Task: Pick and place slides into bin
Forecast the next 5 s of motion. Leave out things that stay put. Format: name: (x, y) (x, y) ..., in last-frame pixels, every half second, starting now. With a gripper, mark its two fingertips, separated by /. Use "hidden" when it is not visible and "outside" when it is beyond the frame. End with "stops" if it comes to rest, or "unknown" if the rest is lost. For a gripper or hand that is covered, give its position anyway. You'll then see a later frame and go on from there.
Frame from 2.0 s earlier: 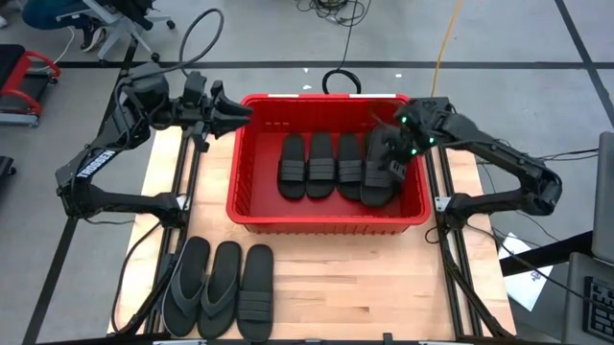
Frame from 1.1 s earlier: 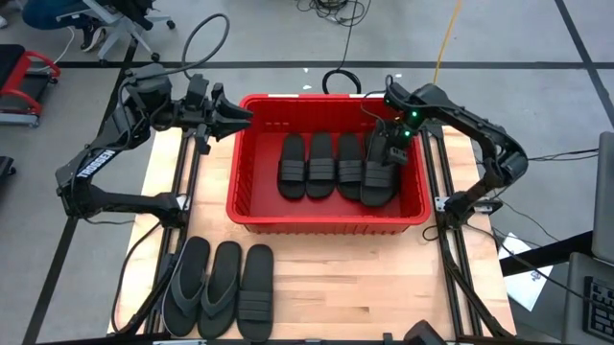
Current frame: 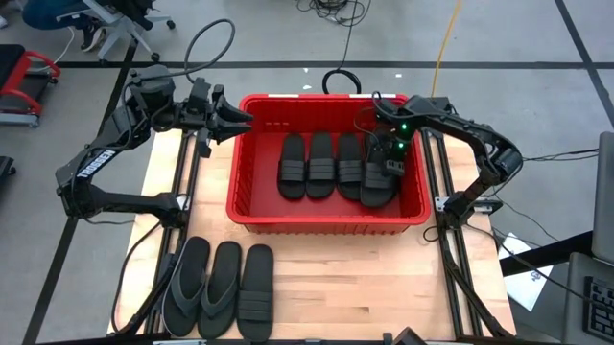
black slide sandal: (380, 166) (383, 162) (386, 157) stops
robot's right gripper: (383, 176)/(384, 168) (389, 173)/(389, 173) (393, 164)/(393, 164) (395, 163)/(396, 156) (384, 149)/(386, 139) (381, 120)/(381, 120) (382, 133)/(382, 133) (374, 139)/(374, 139) (374, 139)/(374, 139) (376, 140)/(376, 135) (381, 151)/(382, 139)

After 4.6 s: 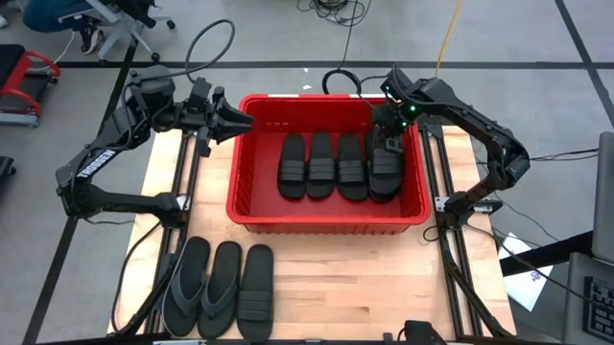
black slide sandal: (386, 153) (386, 153) (386, 154) (386, 156) (386, 160) (386, 163) stops
robot's right gripper: (376, 142)/(376, 136) (383, 155)/(384, 144) (384, 158)/(384, 151) (385, 163)/(384, 158) (387, 169)/(387, 168) (386, 171)/(385, 171) (388, 170)/(387, 168) (388, 169)/(388, 167) (390, 169)/(389, 163) (393, 159)/(392, 151) (382, 130)/(382, 130)

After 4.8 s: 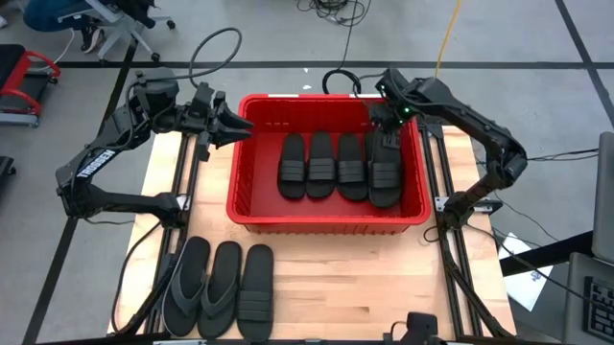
robot's left gripper: (252, 126)/(250, 134) (252, 126)/(250, 134) (252, 126)/(250, 134) (252, 128)/(250, 136) (252, 128)/(250, 137) (246, 154)/(243, 162) (243, 199)/(242, 199) (259, 254)/(259, 254) (249, 275)/(249, 276) (251, 287)/(248, 295) (249, 291)/(245, 306)
robot's right gripper: (379, 132)/(379, 127) (382, 138)/(382, 138) (383, 137)/(383, 137) (379, 121)/(379, 121) (357, 165)/(357, 165) (355, 208)/(355, 208) (381, 210)/(381, 210) (398, 237)/(398, 237) (395, 230)/(395, 230) (392, 224)/(392, 224) (390, 225)/(390, 225)

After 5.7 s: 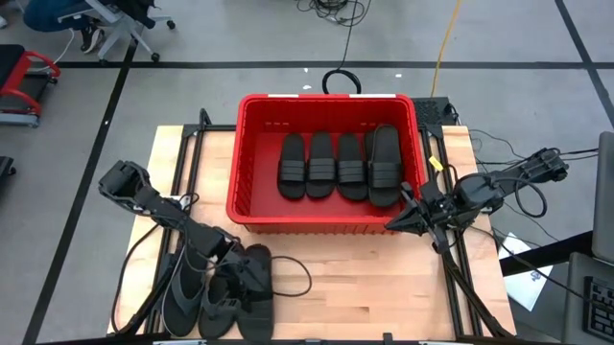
black slide sandal: (255, 292) (249, 267) (246, 202) (266, 142) (308, 133) (346, 141) (343, 143) (341, 137) (346, 131) (346, 128) (337, 135)
robot's left gripper: (248, 312)/(248, 313) (231, 312)/(230, 312) (252, 225)/(252, 226) (265, 163)/(265, 164) (305, 140)/(305, 140) (336, 156)/(335, 156) (336, 165)/(336, 165) (328, 154)/(328, 154) (342, 139)/(342, 139) stops
robot's right gripper: (388, 227)/(388, 227) (392, 236)/(392, 236) (390, 232)/(390, 232) (386, 200)/(386, 200) (388, 171)/(388, 171) (391, 168)/(391, 168) (390, 170)/(390, 170) (386, 170)/(386, 170) (373, 149)/(377, 140) (366, 146)/(372, 134) (356, 133)/(361, 123)

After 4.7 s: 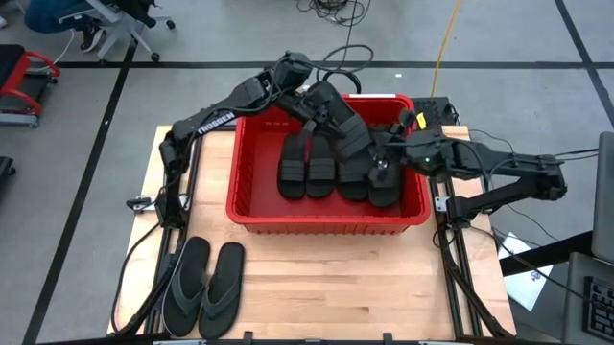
black slide sandal: (344, 127) (332, 140) (349, 146) (353, 142) (353, 154) (353, 167) (350, 166) (345, 165) stops
robot's left gripper: (344, 140)/(344, 140) (344, 143)/(344, 143) (338, 114)/(338, 121) (302, 93)/(303, 109) (265, 74)/(267, 93) (262, 82)/(264, 101) stops
robot's right gripper: (361, 139)/(368, 126) (355, 134)/(355, 132) (372, 137)/(372, 137) (376, 141)/(376, 141) (362, 158)/(362, 158) (371, 162)/(371, 162) (363, 169)/(365, 168) (355, 186)/(363, 181) (352, 181)/(361, 175) (363, 160)/(365, 151) (347, 164)/(345, 155)

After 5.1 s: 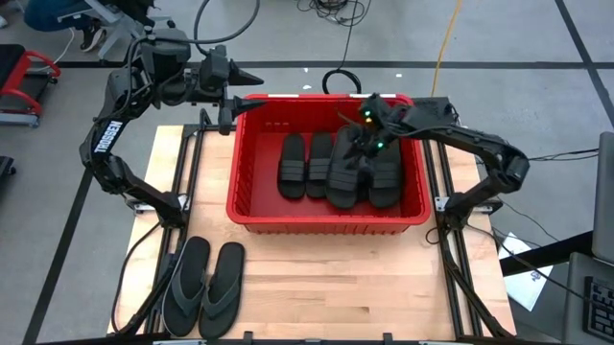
black slide sandal: (344, 167) (344, 167) (344, 167) (344, 167) (344, 167) (349, 164) (356, 160) stops
robot's right gripper: (344, 167)/(343, 157) (342, 176)/(342, 166) (341, 165)/(342, 155) (347, 166)/(349, 157) (345, 177)/(346, 168) (347, 170)/(347, 169) (360, 168)/(360, 168) (357, 170)/(357, 170) (358, 165)/(358, 162) (359, 154)/(359, 142) (360, 140)/(361, 130)

